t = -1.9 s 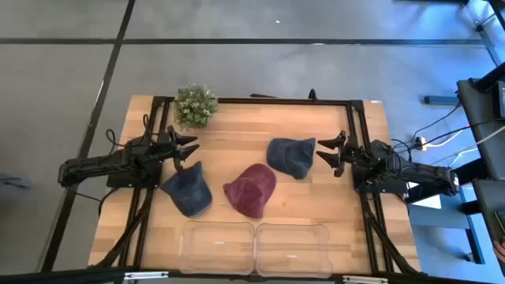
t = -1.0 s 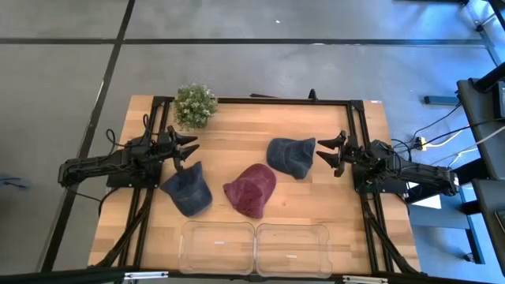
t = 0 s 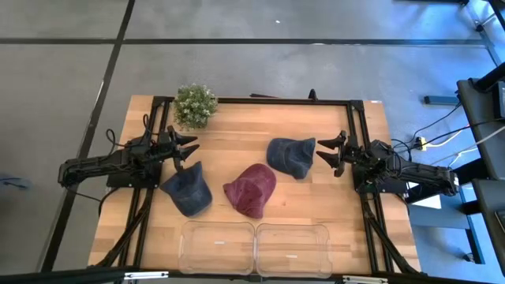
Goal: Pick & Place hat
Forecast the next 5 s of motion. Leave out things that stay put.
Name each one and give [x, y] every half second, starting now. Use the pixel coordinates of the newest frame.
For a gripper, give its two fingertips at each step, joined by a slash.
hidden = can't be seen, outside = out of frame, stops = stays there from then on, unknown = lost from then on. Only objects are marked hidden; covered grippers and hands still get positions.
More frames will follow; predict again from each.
navy blue cap: [290, 157] [290, 157] [290, 157] [290, 157] [290, 157] [290, 157] [290, 157] [292, 157] [296, 151] [286, 159] [297, 222]
robot's left gripper: [198, 138]/[200, 145] [198, 138]/[200, 145] [198, 138]/[200, 145] [198, 138]/[200, 145] [196, 135]/[199, 141] [194, 130]/[197, 135] stops
robot's right gripper: [316, 151]/[318, 142] [316, 151]/[318, 142] [317, 147]/[319, 139] [321, 135]/[327, 127] [319, 134]/[329, 133] [308, 156]/[319, 157] [305, 164]/[313, 164] [311, 163]/[312, 163] [303, 147]/[303, 147] [299, 141]/[300, 140] [309, 217]/[310, 217]

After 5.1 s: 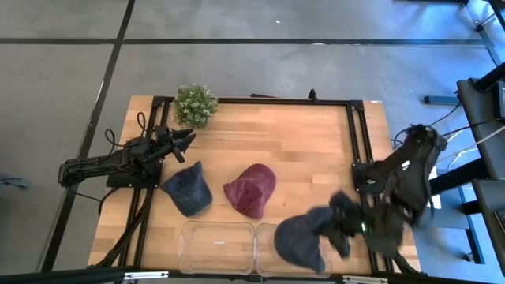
navy blue cap: [304, 240] [304, 250] stops
maroon cap: [251, 190] [251, 190] [251, 190] [251, 190] [251, 190] [251, 190] [251, 190] [251, 190] [246, 189] [241, 187] [237, 174]
robot's left gripper: [194, 130]/[196, 134] [194, 130]/[196, 134] [194, 130]/[196, 134] [194, 130]/[196, 134] [195, 132]/[197, 136] [196, 133]/[197, 137] [197, 136]/[198, 140] [197, 136]/[198, 141] [197, 137]/[198, 141] [198, 140]/[199, 146] [190, 129]/[192, 137]
robot's right gripper: [313, 232]/[313, 231] [315, 254]/[316, 253] [322, 253]/[324, 249] [315, 238]/[320, 225] [292, 192]/[298, 179] [267, 172]/[272, 161] [269, 171]/[273, 164] [269, 173]/[274, 166] [266, 181]/[269, 176] [261, 179]/[261, 179] [261, 158]/[261, 159]

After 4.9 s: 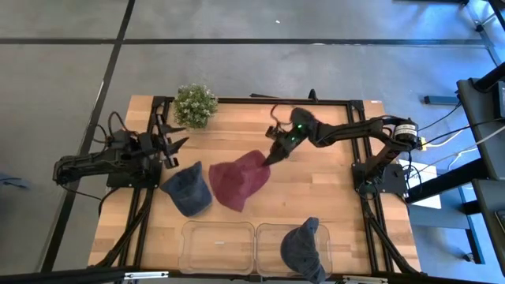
maroon cap: [238, 180] [234, 151] [234, 144] [234, 138] [232, 138] [231, 138] [232, 131] [226, 136] [219, 145] [228, 194] [222, 211]
robot's left gripper: [187, 129]/[190, 137] [206, 131]/[207, 137] [202, 143]/[204, 147] [207, 147]/[208, 150] [207, 146]/[208, 149] [209, 150]/[209, 151] [205, 145]/[206, 147] [204, 144]/[204, 146] [201, 139]/[201, 140] [224, 178]/[224, 178] [219, 197]/[219, 197]
robot's right gripper: [262, 166]/[262, 166] [263, 139]/[263, 140] [267, 124]/[267, 124] [263, 124]/[262, 124] [261, 126]/[261, 126] [260, 126]/[259, 127] [261, 116]/[259, 117] [264, 100]/[263, 99] [271, 128]/[269, 128] [277, 136]/[275, 136] [278, 146]/[276, 145]

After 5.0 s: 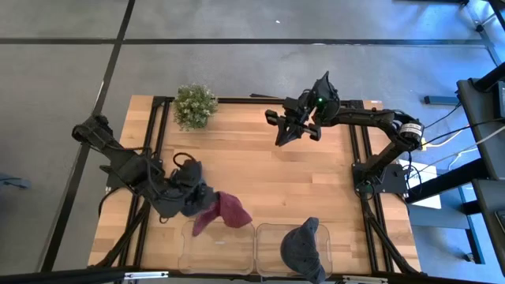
maroon cap: [222, 211] [227, 229] [231, 238] [235, 241] [237, 244] stops
robot's left gripper: [219, 197]/[219, 197] [219, 224]/[220, 224] [233, 236]/[234, 236] [245, 229]/[248, 229] [246, 227]/[250, 227] [249, 230]/[257, 230] [235, 209]/[243, 211] [199, 181]/[208, 183] [178, 168]/[186, 170] stops
robot's right gripper: [278, 146]/[276, 145] [278, 147]/[276, 146] [279, 151]/[277, 150] [279, 151]/[277, 151] [279, 152]/[277, 151] [279, 152]/[277, 151] [279, 152]/[277, 151] [274, 150]/[273, 149] [268, 147]/[267, 146] [262, 143]/[261, 142] [261, 143]/[260, 142]

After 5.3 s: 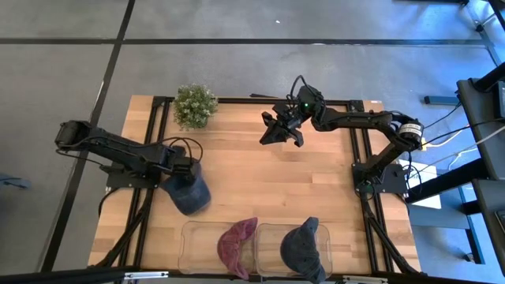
navy blue cap: [187, 189] [188, 187] [212, 178] [240, 168] [248, 159] [250, 175] [267, 187] [265, 189] [264, 190] [268, 185] [269, 186]
robot's left gripper: [182, 172]/[188, 173] [190, 169]/[190, 169] [212, 153]/[212, 153] [236, 144]/[236, 144] [242, 146]/[241, 146] [252, 155]/[252, 155] [270, 176]/[270, 176] [270, 176]/[270, 176] [269, 176]/[269, 176] [270, 173]/[270, 173] [271, 172]/[271, 173]
robot's right gripper: [261, 143]/[260, 142] [266, 146]/[264, 145] [278, 144]/[276, 143] [284, 152]/[282, 151] [273, 138]/[271, 136] [272, 141]/[271, 138] [279, 155]/[278, 153] [281, 160]/[279, 157] [274, 171]/[268, 161] [276, 180]/[269, 170] [274, 179]/[268, 168]

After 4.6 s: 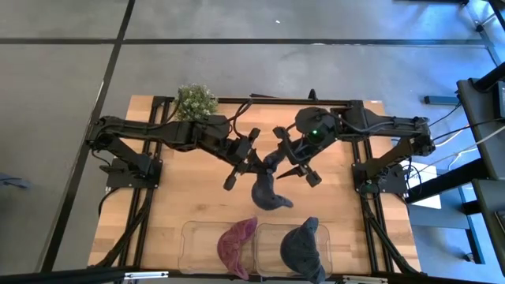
navy blue cap: [269, 184] [269, 186] [269, 187] [268, 188] [280, 214] [285, 231] [283, 246] [285, 249] [289, 249] [292, 249] [295, 250]
robot's left gripper: [270, 173]/[270, 173] [271, 172]/[271, 173] [271, 172]/[271, 172] [265, 159]/[262, 168] [248, 142]/[246, 153] [247, 146]/[246, 156] [243, 150]/[242, 160] [242, 151]/[241, 161] [242, 151]/[240, 161] [242, 151]/[240, 161] [241, 147]/[240, 157]
robot's right gripper: [277, 179]/[270, 168] [270, 175]/[266, 165] [269, 170]/[269, 170] [271, 169]/[271, 169] [282, 191]/[282, 191] [285, 217]/[285, 217] [276, 240]/[276, 240] [286, 239]/[286, 239] [293, 239]/[293, 239] [298, 242]/[296, 240] [308, 244]/[303, 237]

